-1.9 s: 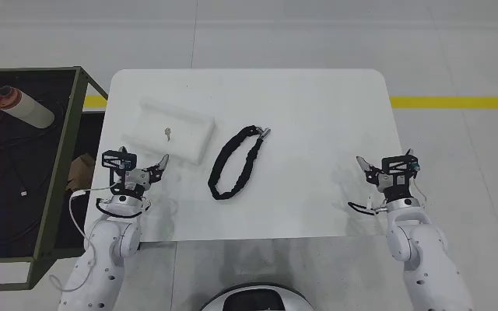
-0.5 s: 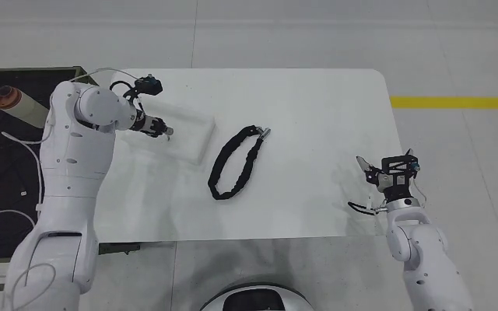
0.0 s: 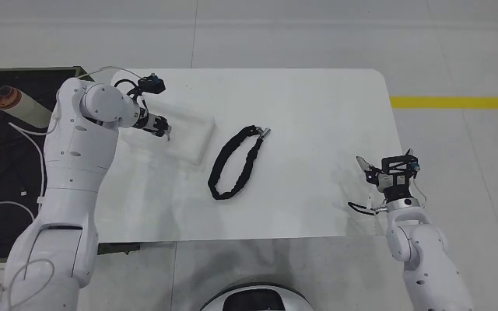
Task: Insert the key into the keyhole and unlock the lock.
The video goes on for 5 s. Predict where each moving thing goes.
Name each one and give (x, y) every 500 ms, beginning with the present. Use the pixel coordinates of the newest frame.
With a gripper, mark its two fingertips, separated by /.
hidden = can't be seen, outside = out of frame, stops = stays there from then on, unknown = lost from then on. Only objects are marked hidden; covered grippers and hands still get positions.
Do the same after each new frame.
small silver key: (168, 133) (166, 122) (163, 96) stops
black chain lock with silver cylinder: (237, 162) (237, 162) (237, 162) (237, 162) (237, 162) (237, 162) (237, 162) (237, 159) (237, 151) (237, 143) (242, 124)
robot's left gripper: (166, 128)/(173, 130) (164, 117)/(165, 117) (154, 90)/(154, 90) stops
robot's right gripper: (355, 158)/(407, 151) (355, 158)/(407, 151) (355, 158)/(407, 151) (355, 158)/(407, 151) (315, 163)/(357, 148) (257, 153)/(297, 144) (250, 165)/(287, 165) (231, 147)/(272, 155) (247, 145)/(265, 149) (247, 128)/(248, 128) (254, 108)/(255, 108)

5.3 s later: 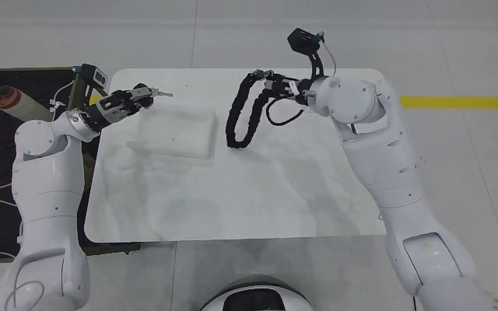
black chain lock with silver cylinder: (247, 107) (258, 95) (265, 92) (267, 103) (266, 110) stops
robot's right gripper: (266, 86)/(267, 86) (284, 64)/(285, 64) (284, 64)/(285, 64) (279, 81)/(290, 80) (281, 89)/(287, 88) (267, 110)/(291, 110) (246, 108)/(286, 96) (248, 106)/(289, 96) (259, 107)/(300, 89) (268, 108)/(297, 95) (264, 110)/(302, 94)

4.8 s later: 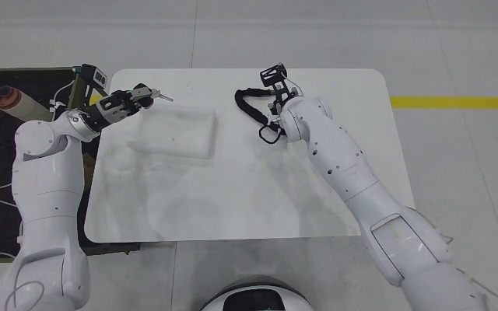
black chain lock with silver cylinder: (268, 110) (268, 110) (268, 110) (267, 110) (268, 114) (279, 138) (287, 167) (277, 159) (265, 171) (262, 173) (261, 174)
robot's right gripper: (267, 108)/(297, 95) (260, 117)/(300, 100) (261, 107)/(293, 96) (272, 111)/(286, 106) (277, 98)/(278, 97) (279, 115)/(280, 114) (298, 155)/(299, 154) (281, 143)/(282, 142) (254, 173)/(280, 155) (249, 168)/(284, 146) (264, 160)/(265, 159)

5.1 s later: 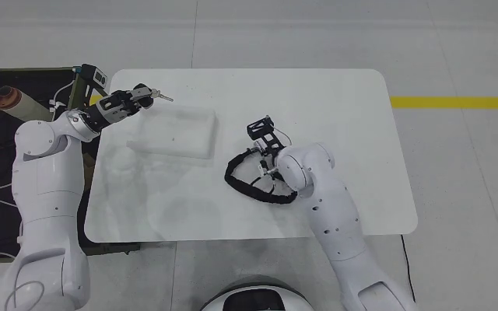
small silver key: (161, 95) (161, 95) (161, 95) (162, 94) (166, 95) (181, 107) (188, 116) (191, 118) (193, 118) (192, 120) (190, 122)
black chain lock with silver cylinder: (261, 174) (249, 155) (237, 135) (242, 141) (239, 146) (225, 149) (221, 149) (217, 149) (216, 150) stops
robot's left gripper: (151, 89)/(151, 89) (151, 89)/(151, 89) (151, 89)/(151, 89) (151, 89)/(151, 89) (152, 88)/(152, 88) (165, 97)/(164, 97) (175, 110)/(175, 110) (181, 113)/(180, 113) (182, 115)/(182, 115) (181, 118)/(180, 118) (179, 119)/(179, 119)
robot's right gripper: (265, 157)/(266, 157) (274, 139)/(275, 138) (264, 123)/(265, 123) (246, 121)/(246, 121) (239, 130)/(240, 130) (227, 127)/(228, 126) (226, 131)/(226, 131) stops

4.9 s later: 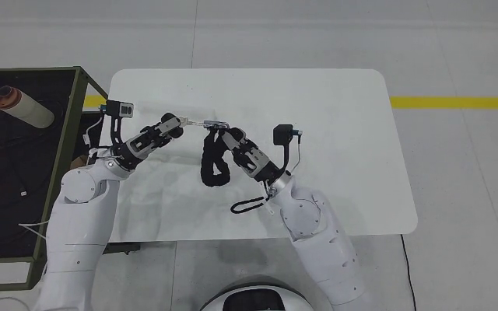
small silver key: (191, 122) (190, 121) (190, 121) (192, 123) (193, 125) (193, 127) (191, 131) (191, 133) (192, 136) (195, 144) (197, 148)
black chain lock with silver cylinder: (216, 153) (216, 152) (219, 151) (219, 153) (218, 153) (216, 155) (215, 158) (216, 160) (218, 162) (221, 167) (222, 170)
robot's left gripper: (180, 119)/(179, 119) (179, 119)/(179, 119) (180, 119)/(180, 119) (183, 122)/(183, 122) (184, 125)/(184, 125) (185, 126)/(185, 126) (183, 131)/(183, 131) (183, 134)/(182, 134) (183, 133)/(183, 133) (188, 148)/(188, 148) (194, 153)/(194, 153)
robot's right gripper: (223, 134)/(224, 134) (222, 133)/(222, 133) (225, 132)/(225, 132) (224, 133)/(225, 133) (223, 133)/(224, 133) (221, 134)/(221, 134) (219, 137)/(219, 137) (219, 139)/(220, 139) (219, 139)/(219, 139) (222, 150)/(222, 149) (220, 151)/(221, 151)

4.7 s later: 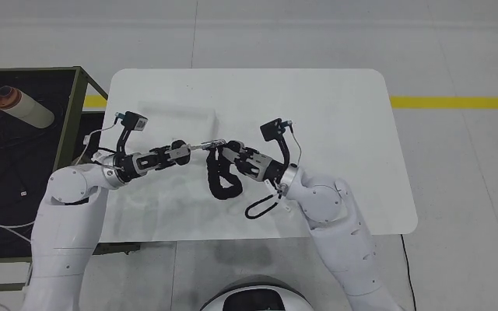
small silver key: (197, 147) (197, 148) (196, 149) (196, 150) (195, 154) (196, 156) (198, 158) (199, 157) (204, 160) stops
black chain lock with silver cylinder: (223, 169) (222, 170) (221, 170) (221, 170) (220, 174) (222, 175) (226, 176) (226, 176) (233, 174) stops
robot's left gripper: (190, 149)/(190, 149) (193, 152)/(193, 152) (188, 147)/(182, 150) (183, 147)/(166, 152) (188, 157)/(188, 157) (188, 157)/(188, 157) (195, 161)/(195, 162) (199, 159)/(199, 160) (206, 158)/(206, 159) (202, 163)/(202, 163) (201, 163)/(201, 163)
robot's right gripper: (222, 151)/(222, 150) (218, 153)/(218, 153) (222, 153)/(223, 153) (225, 152)/(226, 152) (223, 157)/(223, 157) (223, 158)/(223, 158) (225, 157)/(225, 157) (226, 156)/(226, 156) (232, 155)/(232, 154) (226, 157)/(226, 156) (223, 158)/(224, 158)

